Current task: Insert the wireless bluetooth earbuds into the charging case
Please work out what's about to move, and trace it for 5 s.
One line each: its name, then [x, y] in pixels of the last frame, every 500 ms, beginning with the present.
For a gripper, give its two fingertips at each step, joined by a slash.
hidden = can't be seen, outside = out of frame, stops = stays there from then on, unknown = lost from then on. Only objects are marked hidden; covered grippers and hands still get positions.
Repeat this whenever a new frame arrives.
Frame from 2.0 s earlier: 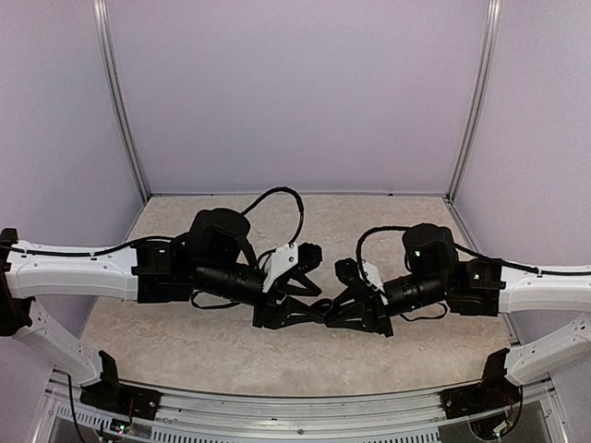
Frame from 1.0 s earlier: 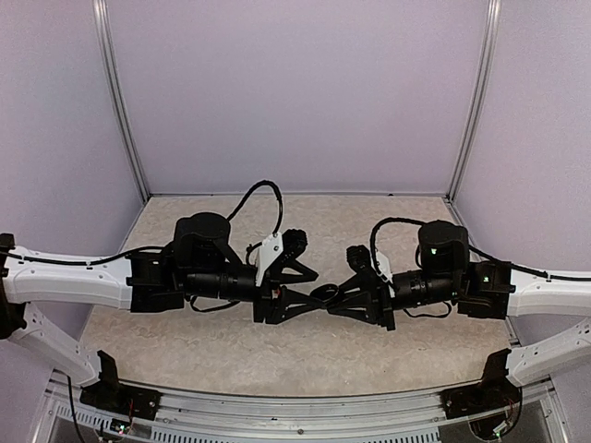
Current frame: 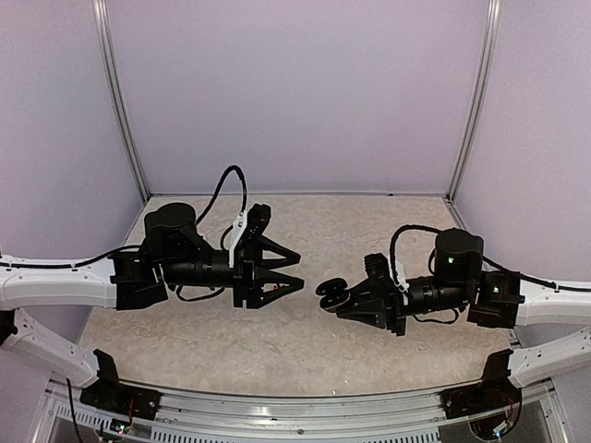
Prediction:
black charging case: [332, 294] [338, 296] [348, 297] [350, 296] [348, 296] [346, 296] [345, 295] [345, 294] [345, 294] stops
robot's left gripper: [299, 259]/[302, 284] [319, 266]/[321, 293] [296, 246]/[301, 268] [288, 242]/[299, 263] [325, 265]/[328, 301] [334, 268]/[339, 302] [326, 251]/[333, 282] [313, 250]/[321, 282] [324, 262]/[328, 290] [330, 266]/[332, 285] [324, 254]/[329, 282]
robot's right gripper: [338, 313]/[338, 301] [343, 317]/[341, 302] [348, 314]/[347, 299] [353, 307]/[352, 292] [348, 310]/[347, 296] stops

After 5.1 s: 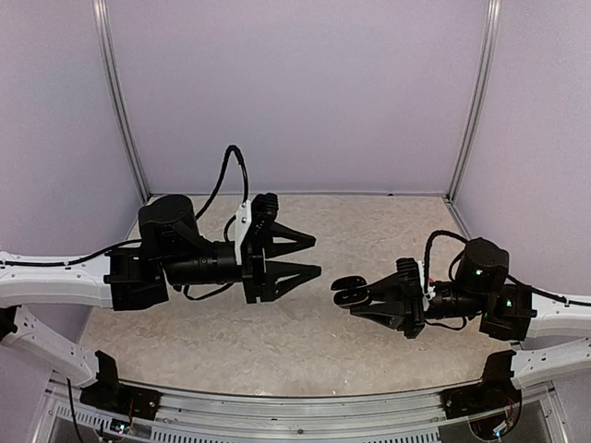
black earbud: hidden [282, 288] hidden hidden hidden hidden [302, 330] [302, 330] hidden hidden [306, 332]
red earbud: hidden [277, 291] [277, 291] hidden hidden hidden [282, 325] [282, 325] hidden hidden [282, 325]
robot's left gripper: [313, 241]/[319, 269] [285, 246]/[298, 257] [293, 272]/[305, 281] [280, 279]/[295, 288] [281, 286]/[294, 293] [293, 312]/[307, 319] [300, 310]/[313, 317] [297, 316]/[310, 325] [302, 338]/[314, 348] [302, 315]/[315, 324] [306, 316]/[317, 324]

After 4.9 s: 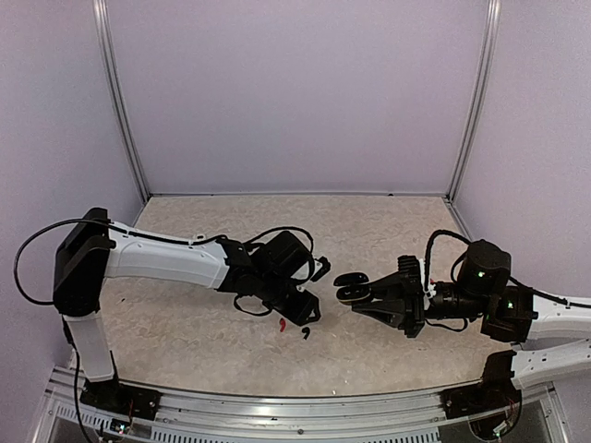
black charging case: [353, 288] [353, 288] [353, 287] [353, 287] [353, 287] [353, 286] [354, 286] [354, 285] [354, 276] [355, 263] [356, 251]
black earbud: [306, 332] [306, 332] hidden hidden hidden hidden hidden hidden hidden hidden [326, 236]
robot's left gripper: [306, 311]/[318, 319] [305, 320]/[316, 328] [301, 327]/[309, 334] [281, 339]/[285, 344] [259, 342]/[267, 353] [270, 337]/[278, 347] [268, 341]/[274, 349] [269, 342]/[273, 348] [271, 291]/[276, 295] [286, 225]/[290, 229] [313, 217]/[316, 222]
robot's right gripper: [354, 307]/[354, 293] [354, 306]/[354, 292] [354, 306]/[354, 292] [354, 306]/[354, 292] [354, 306]/[354, 292] [354, 305]/[355, 291] [354, 305]/[355, 291] [354, 305]/[355, 291] [355, 296]/[357, 282] [352, 278]/[355, 265] [350, 266]/[355, 252]

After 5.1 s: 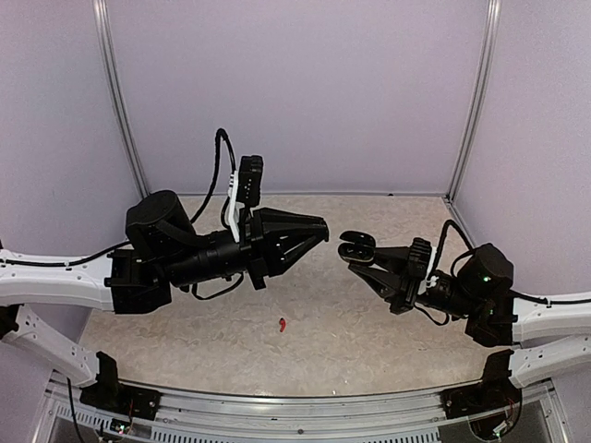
robot's left gripper: [322, 224]/[325, 229] [342, 246]/[344, 253] [349, 250]/[351, 257] [355, 246]/[358, 253] [355, 240]/[359, 246] [357, 239]/[361, 245] [357, 239]/[361, 245] [361, 236]/[367, 243] [357, 240]/[363, 246] [354, 243]/[360, 249] [349, 245]/[357, 253]
robot's right gripper: [351, 265]/[356, 251] [347, 274]/[351, 259] [344, 275]/[348, 259] [342, 269]/[347, 254] [343, 267]/[347, 253] [342, 267]/[346, 253] [344, 266]/[348, 252] [345, 263]/[350, 250] [344, 267]/[349, 254] stops

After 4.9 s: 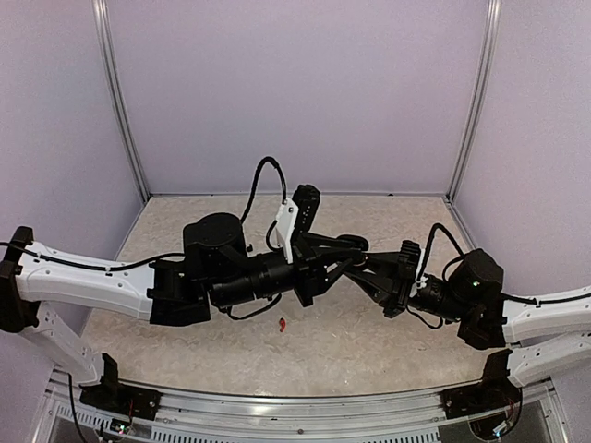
black charging case: [351, 251] [355, 250] [357, 252] [353, 269] [349, 283] [346, 286] [344, 285] [345, 283] [355, 276] stops
robot's left gripper: [351, 246]/[358, 253] [341, 241]/[355, 256] [311, 265]/[326, 288] [301, 249]/[314, 280] [333, 259]/[341, 296] [335, 261]/[343, 293] [328, 241]/[336, 269] [319, 227]/[331, 255] [242, 207]/[260, 209] [244, 241]/[261, 242] [243, 252]/[258, 253]
robot's right gripper: [345, 270]/[350, 257] [345, 269]/[350, 256] [354, 261]/[359, 246] [351, 280]/[354, 265] [345, 298]/[346, 283] [345, 300]/[346, 286] [343, 303]/[343, 288] [343, 303]/[344, 288] [353, 295]/[355, 280] stops

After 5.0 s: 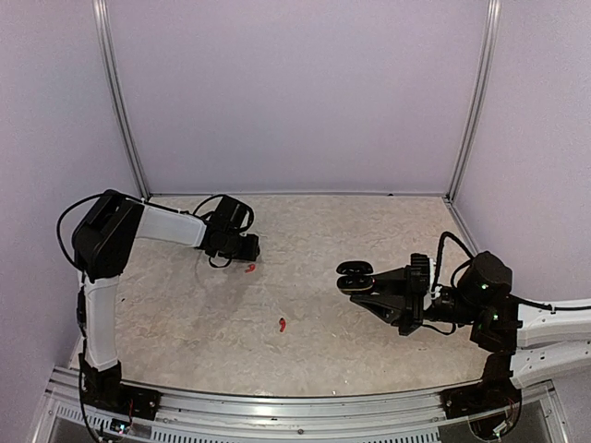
black charging case: [356, 278] [356, 277] [356, 277] [358, 277] [356, 278] [356, 278] [356, 278] [356, 279] [356, 279] [353, 282] [344, 290]
black earbud: hidden hidden hidden hidden [261, 317] [261, 317] [263, 317] [265, 316] [267, 316] [286, 288] [292, 303]
robot's left gripper: [243, 251]/[258, 252] [248, 248]/[255, 248] [276, 261]/[281, 262] [270, 303]/[275, 306] [250, 313]/[262, 322] [250, 318]/[261, 328] [256, 315]/[265, 323] [257, 311]/[264, 317] [262, 314]/[266, 318] [279, 285]/[282, 289] [285, 300]/[287, 304]
robot's right gripper: [353, 295]/[355, 281] [353, 295]/[355, 281] [353, 295]/[355, 281] [356, 294]/[358, 280] [353, 297]/[354, 283] [354, 296]/[356, 282] [354, 296]/[355, 282] [354, 296]/[355, 282] [354, 296]/[355, 282] [352, 299]/[355, 286] [342, 305]/[345, 291]

